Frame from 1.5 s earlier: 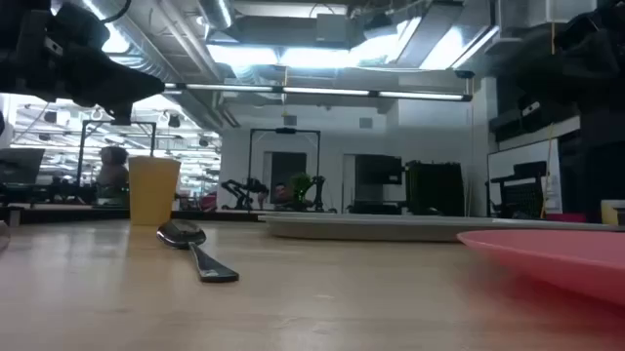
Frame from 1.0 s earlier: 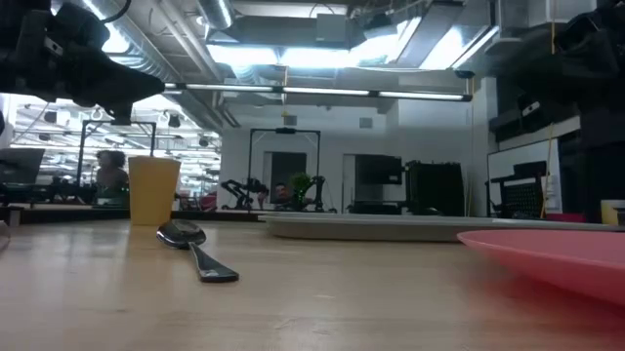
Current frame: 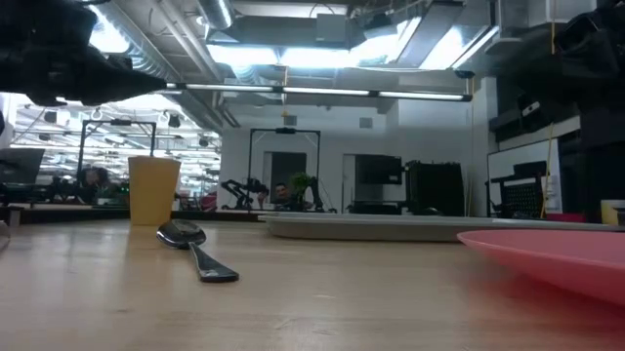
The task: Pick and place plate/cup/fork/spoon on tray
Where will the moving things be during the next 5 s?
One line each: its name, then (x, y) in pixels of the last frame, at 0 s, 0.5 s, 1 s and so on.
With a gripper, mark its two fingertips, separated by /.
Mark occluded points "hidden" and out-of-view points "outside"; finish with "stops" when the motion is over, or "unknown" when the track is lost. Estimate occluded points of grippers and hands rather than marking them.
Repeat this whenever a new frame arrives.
robot's left gripper: (163, 83)/(161, 83) outside (178, 1)/outside (213, 43)/(214, 43) (218, 20)/(219, 19) (190, 56)/(194, 56) (201, 66)/(205, 66) (198, 118)/(202, 118) (195, 125)/(198, 125) (177, 137)/(180, 136) (177, 149)/(182, 150)
robot's right gripper: (520, 70)/(508, 80) (506, 77)/(497, 86) (499, 77)/(492, 87) stops

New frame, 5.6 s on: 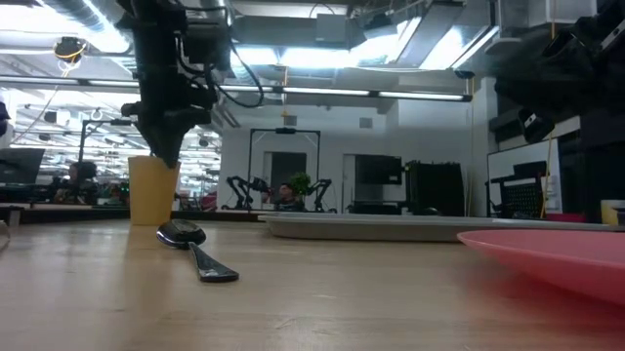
yellow cup: (153, 190) (162, 185) (232, 136) (287, 138) (305, 193) stops
robot's left gripper: (166, 164)/(171, 166) (165, 180)/(165, 180) (249, 99)/(249, 99) (325, 139)/(325, 139) (314, 184)/(315, 184) (313, 182)/(316, 183) (330, 148)/(333, 148) (293, 88)/(295, 83) (273, 30)/(267, 25) (262, 39)/(258, 35) (199, 82)/(194, 78)
robot's right gripper: (500, 81)/(493, 91) (500, 81)/(493, 91) (500, 81)/(493, 91) (500, 81)/(493, 91) (500, 81)/(493, 91) (500, 81)/(493, 91) (500, 81)/(493, 91) (500, 81)/(493, 91) outside outside (538, 47)/(526, 66)

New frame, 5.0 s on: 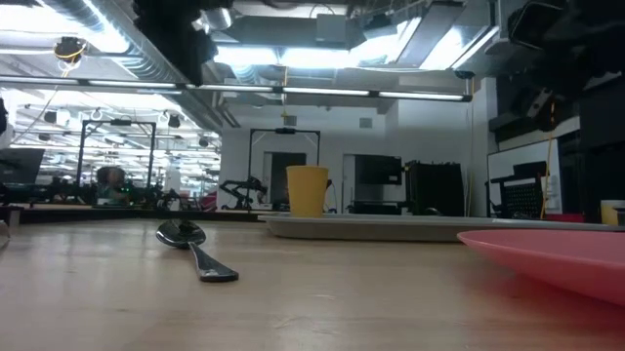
pink plate: (591, 261) (591, 261) (591, 261) (591, 261) (591, 261) (591, 261) (591, 261) (587, 262) (580, 264) (579, 270) (568, 232)
robot's left gripper: (199, 82)/(194, 78) (253, 50)/(251, 48) (262, 45)/(260, 43) (262, 43)/(261, 41) (262, 43)/(261, 41) (262, 44)/(261, 42) (262, 44)/(261, 41) (262, 44)/(261, 42) (261, 47)/(260, 44) stops
robot's right gripper: (538, 47)/(526, 66) (510, 63)/(500, 81) (551, 162)/(547, 177) outside (623, 223)/(623, 233) outside (613, 225)/(612, 234) outside outside outside outside

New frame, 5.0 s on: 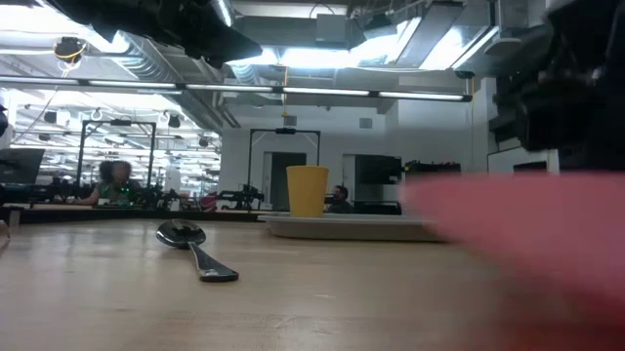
pink plate: (568, 232) (513, 74) (410, 160) (419, 194) (424, 203) (423, 213) (420, 220) (420, 220) (420, 220) (417, 220) (413, 220)
robot's right gripper: outside (506, 138)/(506, 138) (457, 150)/(457, 150) (472, 180)/(473, 181) (471, 181)/(473, 184) (472, 183)/(475, 185) (444, 141)/(446, 144) (430, 93)/(430, 98) (400, 95)/(400, 99) (396, 189)/(396, 189) (408, 225)/(409, 225)

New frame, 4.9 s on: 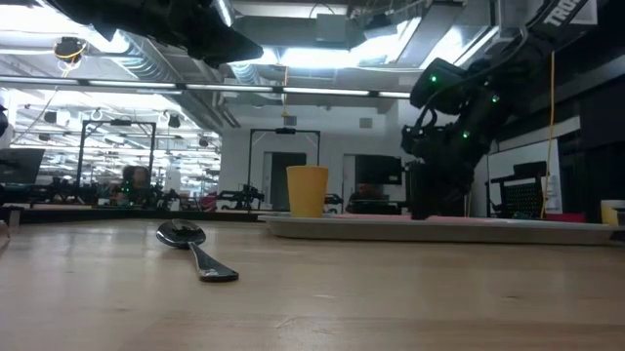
pink plate: (414, 220) (411, 220) (417, 220) (426, 221) (433, 221) (435, 221) (439, 221) (440, 221) (443, 221) stops
robot's right gripper: (407, 222)/(408, 223) (408, 231)/(410, 231) (416, 230)/(417, 230) (420, 193)/(422, 194) (428, 214)/(429, 215) (428, 229)/(430, 229) (429, 229)/(431, 229) (422, 222)/(424, 222) (440, 231)/(442, 231) (423, 221)/(425, 222) (399, 178)/(400, 181)

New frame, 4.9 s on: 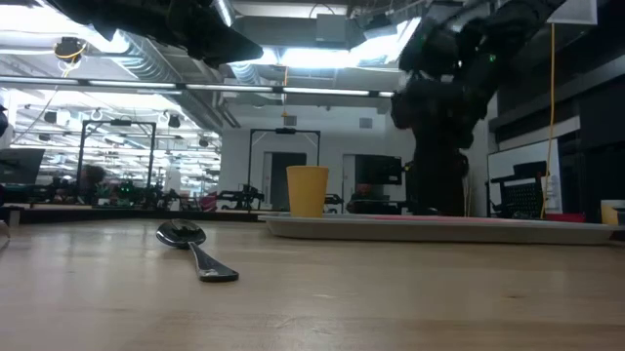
metal spoon: (196, 251) (196, 251) (196, 251) (196, 251) (196, 251) (201, 250) (221, 248) (235, 247) stops
robot's left gripper: (262, 53)/(261, 51) (262, 51)/(261, 49) (254, 8)/(250, 0) outside (206, 12)/(205, 10) (206, 5)/(206, 4) (207, 12)/(207, 12) (207, 13)/(205, 11) (207, 12)/(207, 12) (216, 24)/(215, 23) (217, 26)/(217, 25)
robot's right gripper: (401, 191)/(402, 193) (404, 128)/(403, 134) (354, 28)/(354, 37) (208, 100)/(213, 108) (143, 194)/(143, 195) (162, 252)/(162, 252) (203, 260)/(203, 260) (180, 197)/(186, 201) (157, 174)/(164, 178) (152, 174)/(172, 186) (129, 141)/(149, 156)

